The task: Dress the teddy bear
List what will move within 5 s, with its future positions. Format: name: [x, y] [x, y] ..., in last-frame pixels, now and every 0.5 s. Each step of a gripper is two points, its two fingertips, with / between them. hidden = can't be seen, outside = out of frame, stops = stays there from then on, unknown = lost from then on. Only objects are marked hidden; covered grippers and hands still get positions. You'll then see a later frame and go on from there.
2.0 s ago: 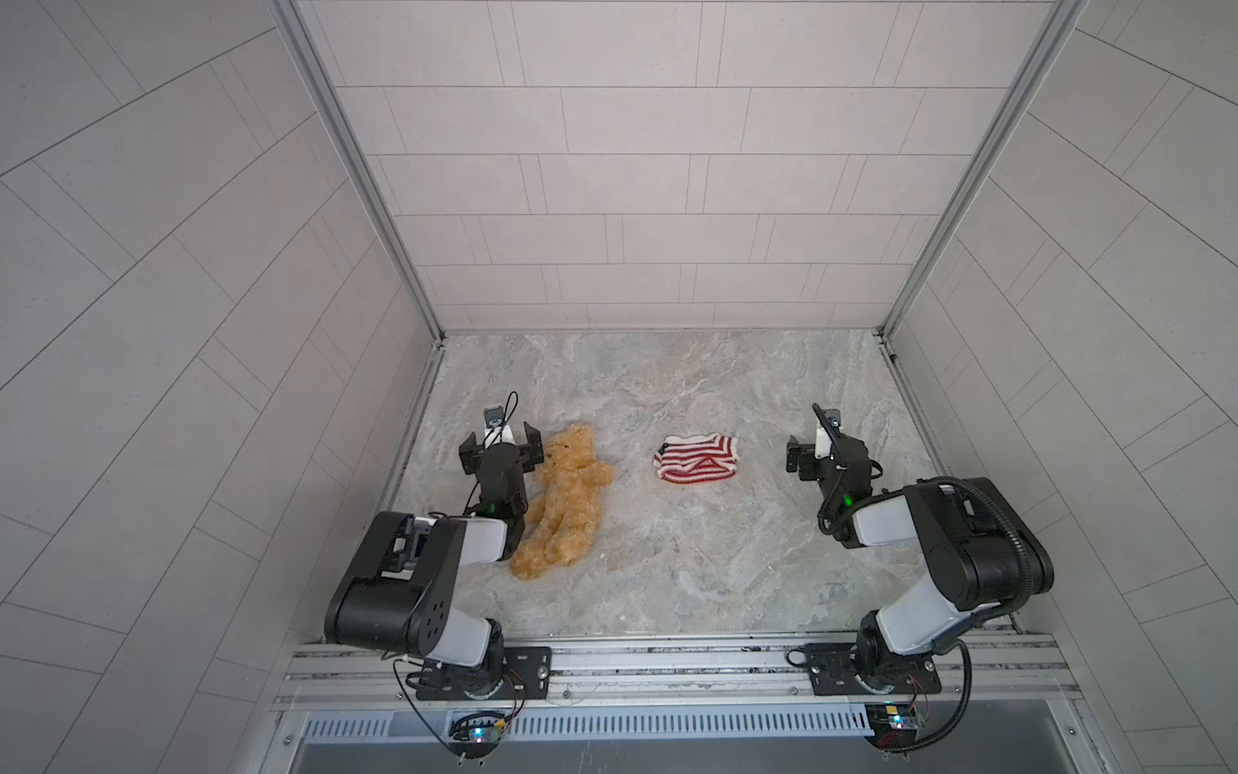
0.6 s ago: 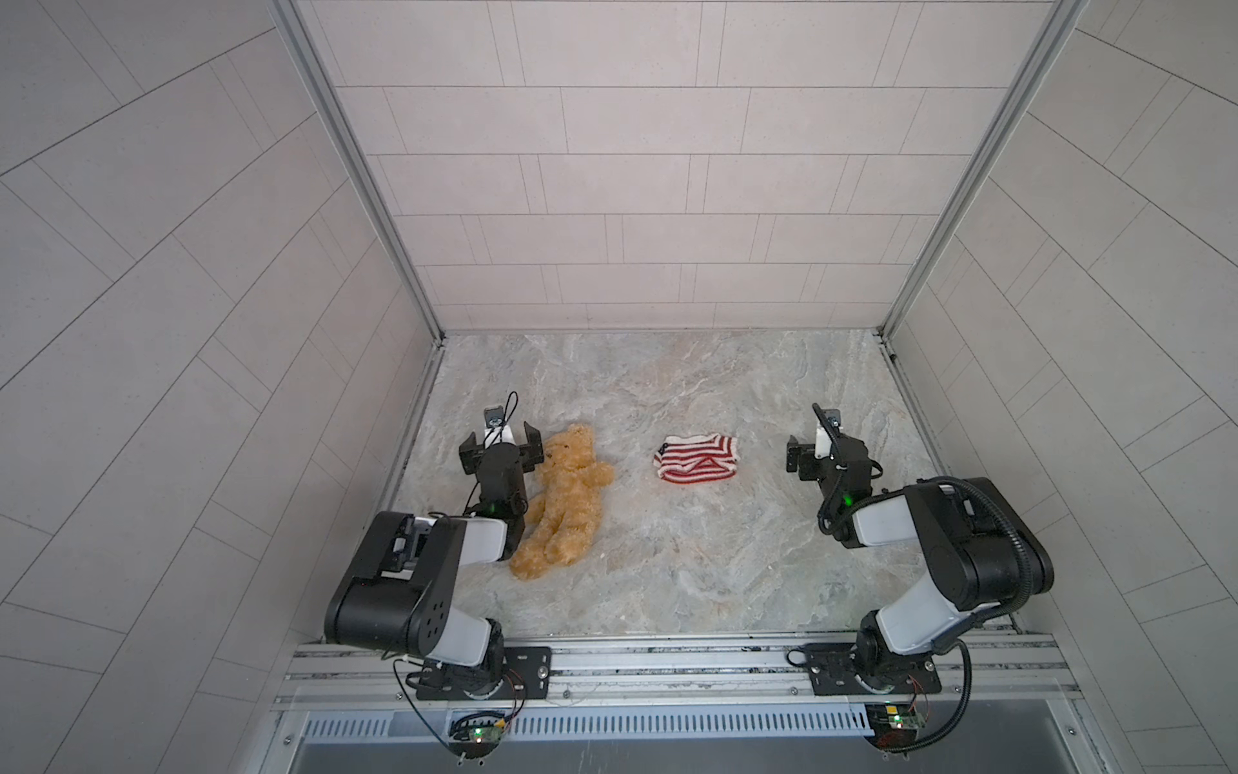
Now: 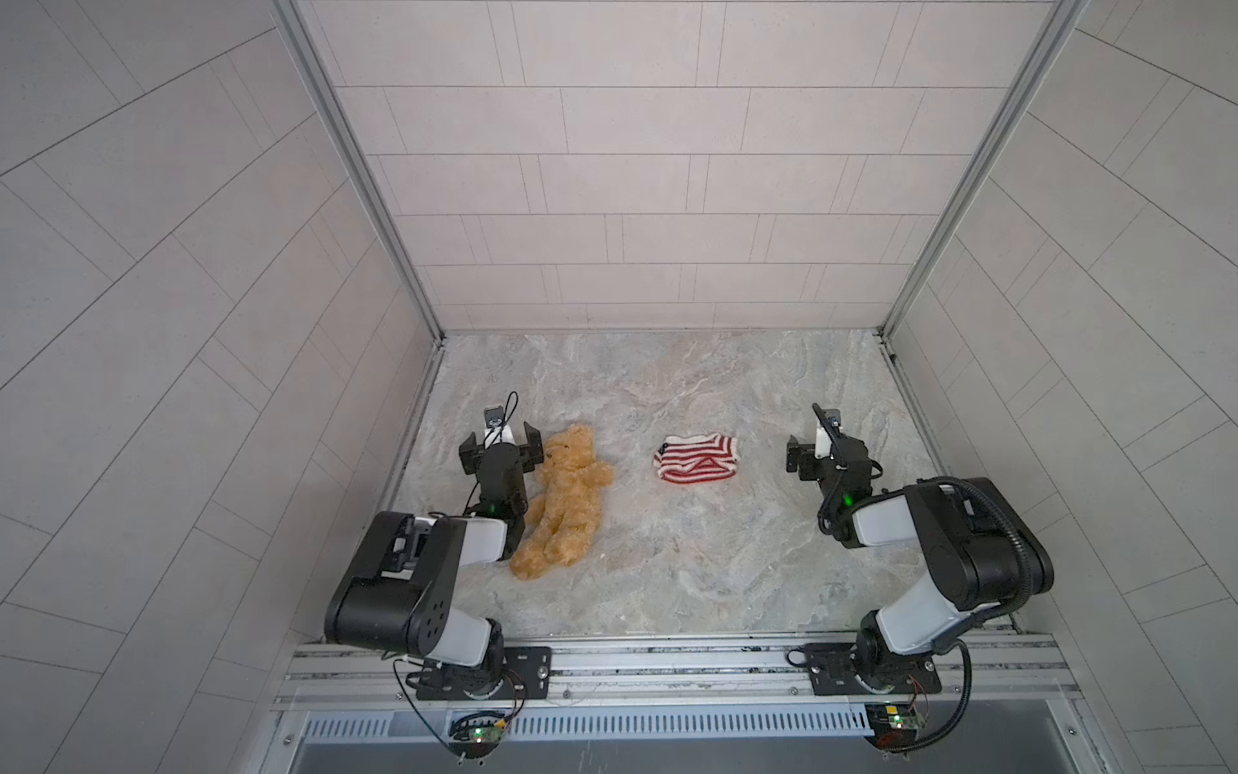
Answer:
red and white striped sweater: [696, 459] [696, 459] [696, 459] [696, 459] [696, 459] [696, 459] [696, 460] [702, 468] [696, 485] [696, 490] [713, 493]
left gripper: [472, 433]/[526, 422] [472, 433]/[526, 422] [464, 424]/[522, 408] [507, 418]/[548, 415] [561, 469]/[578, 472] [563, 490]/[577, 503] stops
right gripper: [791, 439]/[816, 437] [795, 437]/[820, 435] [807, 420]/[832, 424] [784, 427]/[782, 456] [709, 449]/[713, 476] [704, 453]/[710, 474] [709, 464]/[715, 483] [719, 477]/[723, 496] [702, 469]/[713, 491] [694, 466]/[705, 487] [712, 470]/[720, 491]

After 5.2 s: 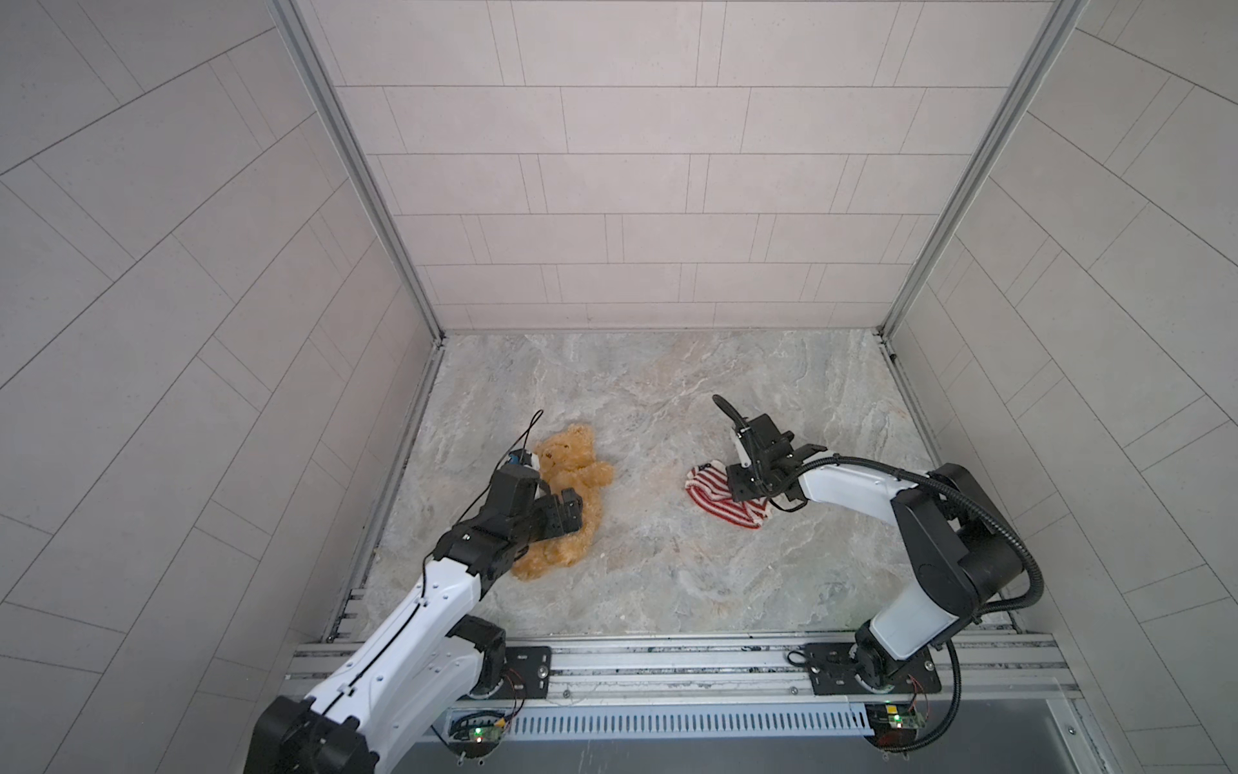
brown teddy bear: [565, 503] [590, 501] [621, 515] [604, 508] [595, 503] [597, 502] [597, 498] [594, 492] stops
left gripper: [567, 493]/[580, 509] [615, 501]/[615, 532] [644, 515]/[632, 550] [636, 494]/[627, 528] [616, 480]/[611, 509] [609, 481]/[607, 502] [604, 488]/[604, 511] [593, 487]/[592, 513] stops
right gripper: [729, 474]/[735, 495] [745, 455]/[754, 484] [758, 462]/[768, 493] [757, 474]/[766, 503] [754, 478]/[764, 507] [754, 478]/[764, 507] [740, 485]/[750, 510] [727, 490]/[738, 511] [719, 490]/[732, 509] stops

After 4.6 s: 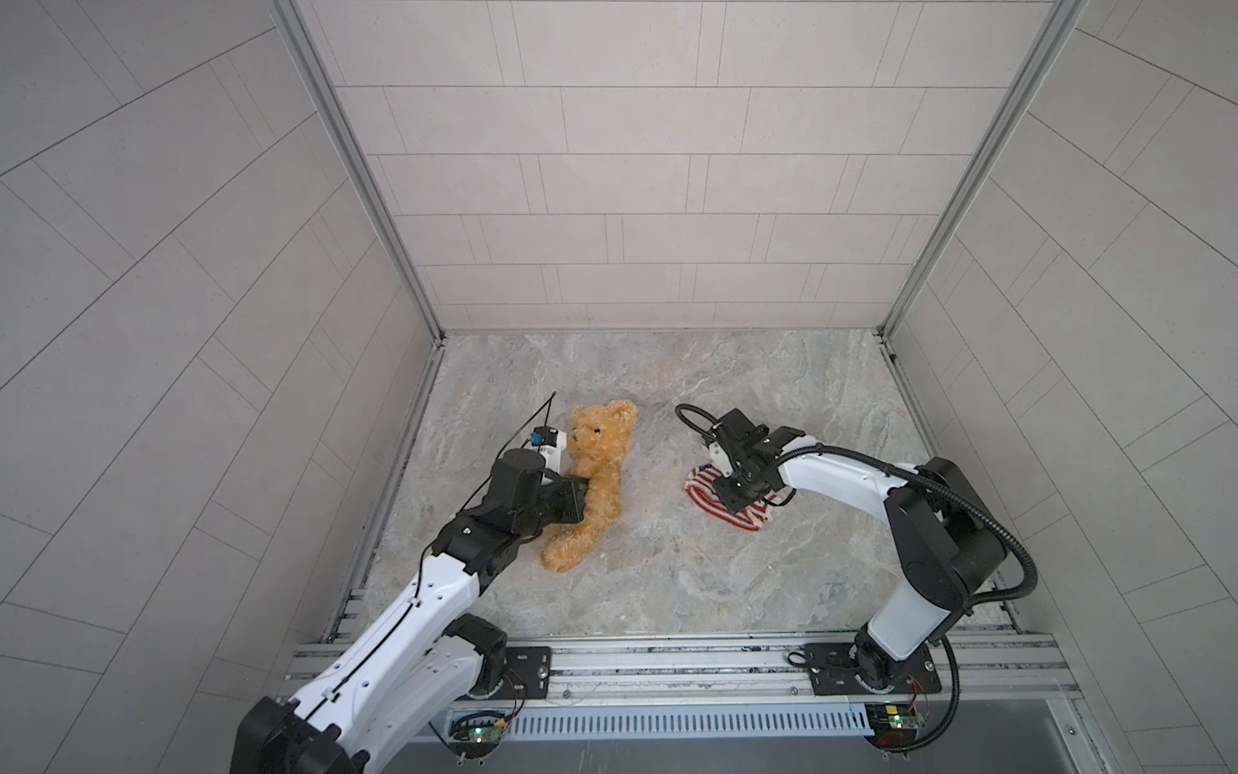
brown teddy bear: [590, 486] [590, 486] [613, 520] [637, 553] [651, 570] [656, 570] [649, 553] [646, 546] [636, 541] [634, 533] [630, 522]
red and white striped sweater: [729, 497] [729, 497] [721, 497] [713, 497] [707, 501] [703, 502] [696, 490] [689, 484] [675, 467] [666, 458] [661, 449]
left gripper: [586, 486]/[584, 513] [586, 486]/[584, 513] [604, 515]/[608, 538] [622, 544]/[633, 563] [639, 556]/[651, 574] [650, 553]/[661, 572] [642, 539]/[651, 557] [636, 533]/[643, 551] [627, 527]/[638, 540] [622, 522]/[636, 532] [621, 514]/[636, 522]
right gripper: [716, 486]/[729, 505] [720, 490]/[729, 503] [722, 487]/[730, 500] [724, 485]/[731, 497] [721, 488]/[727, 499] [715, 495]/[721, 504] [712, 501]/[717, 507] [705, 499]/[708, 505] [689, 491]/[692, 497] [677, 489]/[681, 495] [661, 486]/[665, 491]

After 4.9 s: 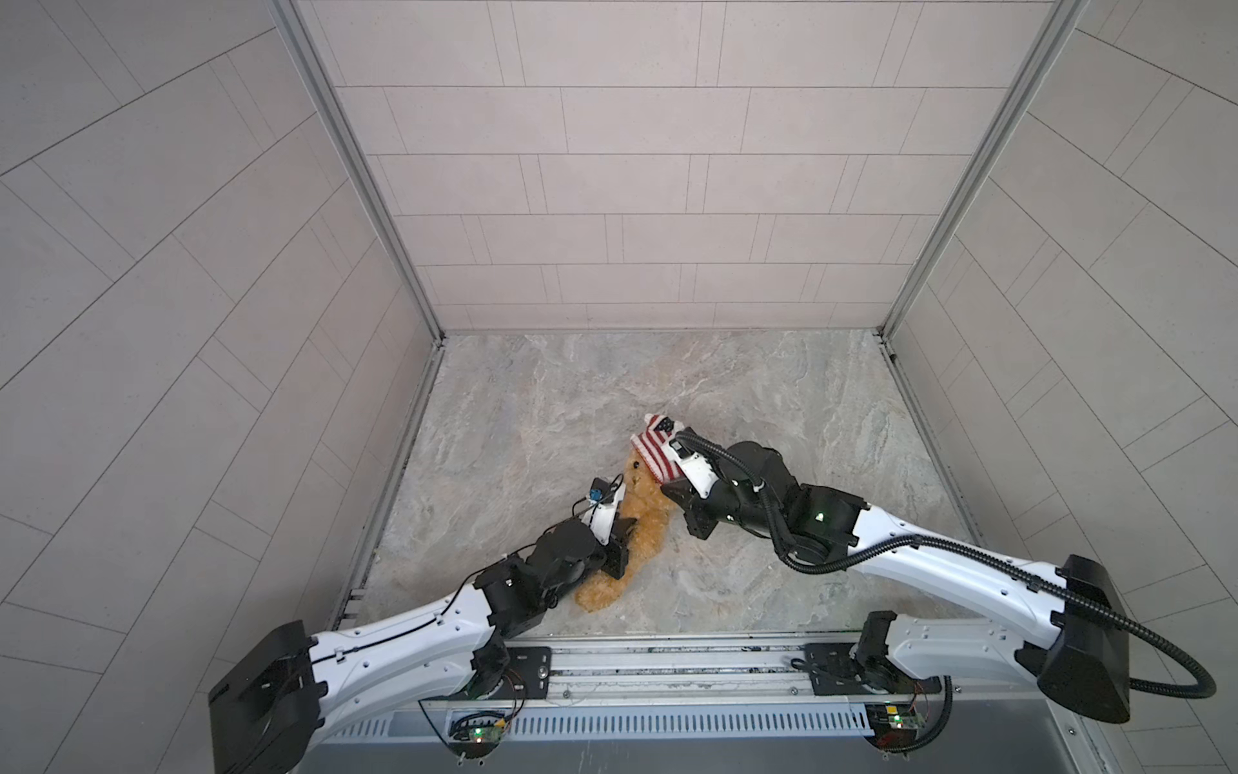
brown teddy bear: [631, 522] [629, 521] [628, 519] [627, 517] [627, 517] [627, 517] [627, 517] [627, 517] [634, 514] [653, 500] [669, 491]
red and white striped sweater: [662, 449] [660, 448] [659, 448] [658, 447] [663, 452] [665, 454] [665, 456] [664, 460] [671, 463] [687, 454] [695, 451]
left gripper: [621, 515]/[636, 522] [619, 513]/[635, 520] [617, 511]/[634, 517] [615, 509]/[632, 515] [615, 509]/[632, 515] [615, 509]/[632, 515] [615, 510]/[632, 516] [615, 511]/[631, 519] [620, 508]/[638, 516] [635, 497]/[651, 508] [645, 472]/[652, 479]
right gripper: [662, 486]/[665, 491] [658, 486]/[662, 491] [655, 486]/[659, 491] [652, 486]/[656, 491] [683, 449]/[687, 460] [680, 438]/[685, 450] [669, 444]/[674, 454] [666, 450]/[670, 458] [674, 453]/[678, 461] [691, 444]/[695, 452] [702, 448]/[706, 456]

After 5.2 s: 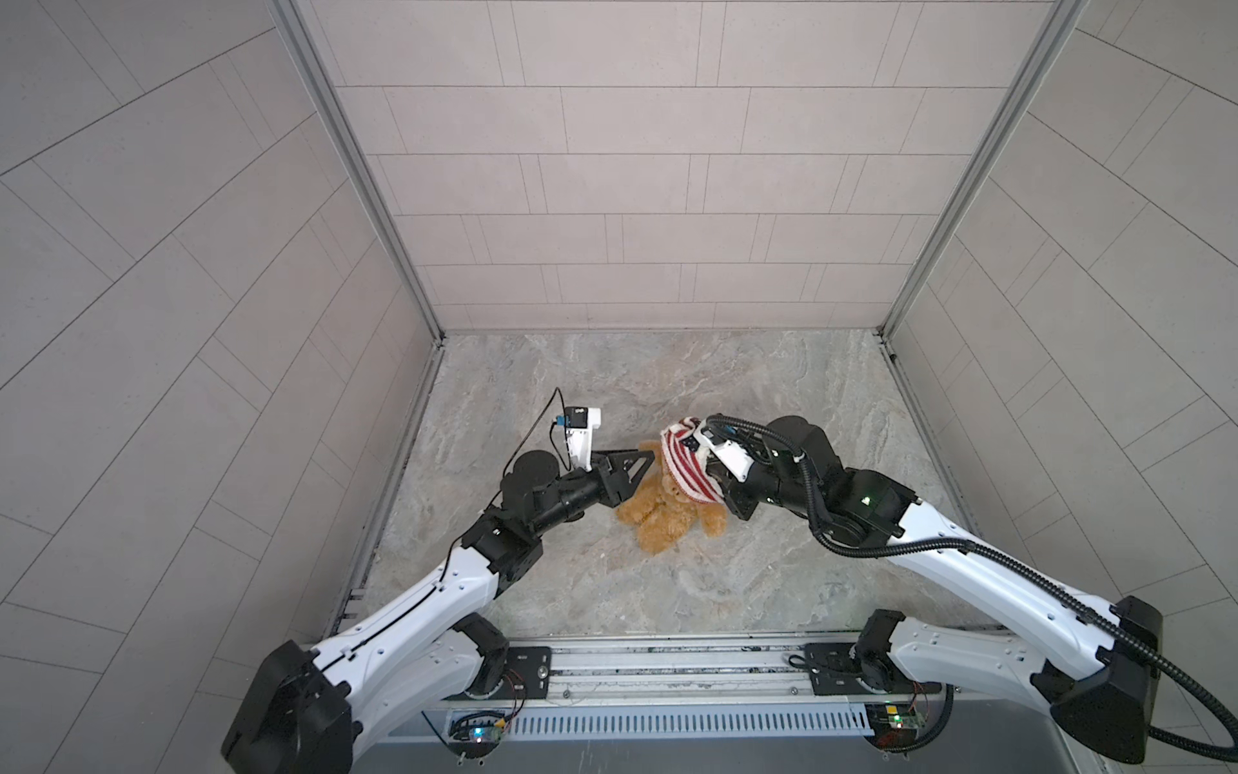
brown teddy bear: [671, 493] [658, 505] [661, 514] [664, 522] [665, 528] [665, 529] [680, 532] [682, 524] [689, 514] [689, 538] [689, 547]
red and white striped sweater: [694, 462] [685, 476] [680, 483] [677, 490] [675, 498] [674, 495] [680, 491] [676, 487] [680, 481] [683, 503] [683, 514]
left gripper: [652, 451]/[654, 459] [656, 449]/[658, 455] [641, 462]/[643, 468] [630, 475]/[632, 481] [626, 484]/[628, 490] [638, 498]/[640, 505] [647, 503]/[649, 510] [651, 503]/[653, 512] [632, 493]/[647, 511] [656, 483]/[670, 506] [670, 485]/[682, 503]
right gripper: [702, 461]/[706, 468] [694, 478]/[698, 486] [697, 485]/[701, 492] [698, 491]/[702, 499] [698, 499]/[702, 505] [694, 492]/[698, 498] [699, 480]/[703, 486] [692, 478]/[696, 483] [692, 471]/[696, 479] [684, 485]/[688, 491] [686, 493]/[690, 498]

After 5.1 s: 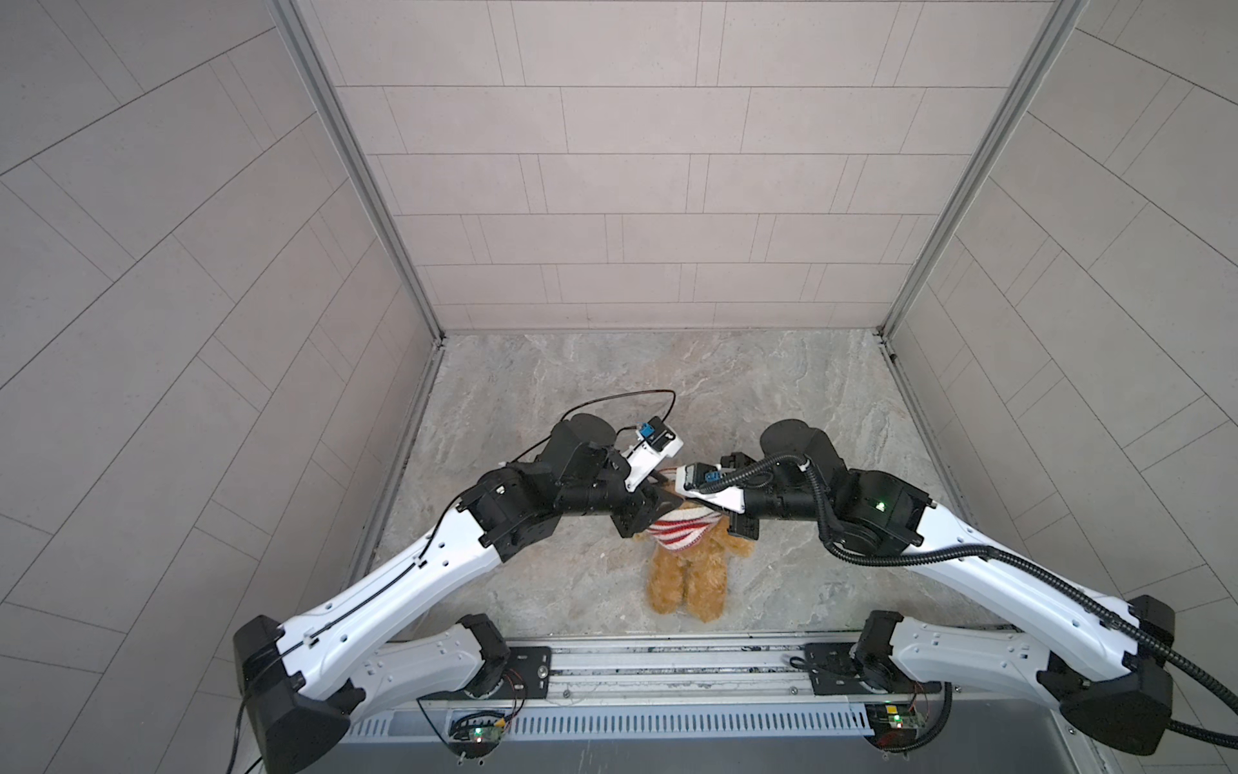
red and white striped sweater: [683, 515] [680, 507] [678, 499] [677, 493] [675, 493] [673, 490] [675, 496] stops
left gripper: [671, 486]/[683, 503] [666, 487]/[675, 500] [662, 489]/[667, 497] [659, 491]/[663, 496] [658, 493]/[662, 499] [658, 493]/[662, 499] [658, 498]/[660, 504] stops
right gripper: [687, 493]/[691, 499] [708, 489]/[703, 502] [729, 484]/[716, 506] [730, 487]/[714, 507] [713, 484]/[694, 504] [705, 484]/[698, 494] [710, 492]/[706, 498] [723, 497]/[719, 502] [725, 495]/[719, 502] [722, 473]/[704, 491] [714, 453]/[696, 466]

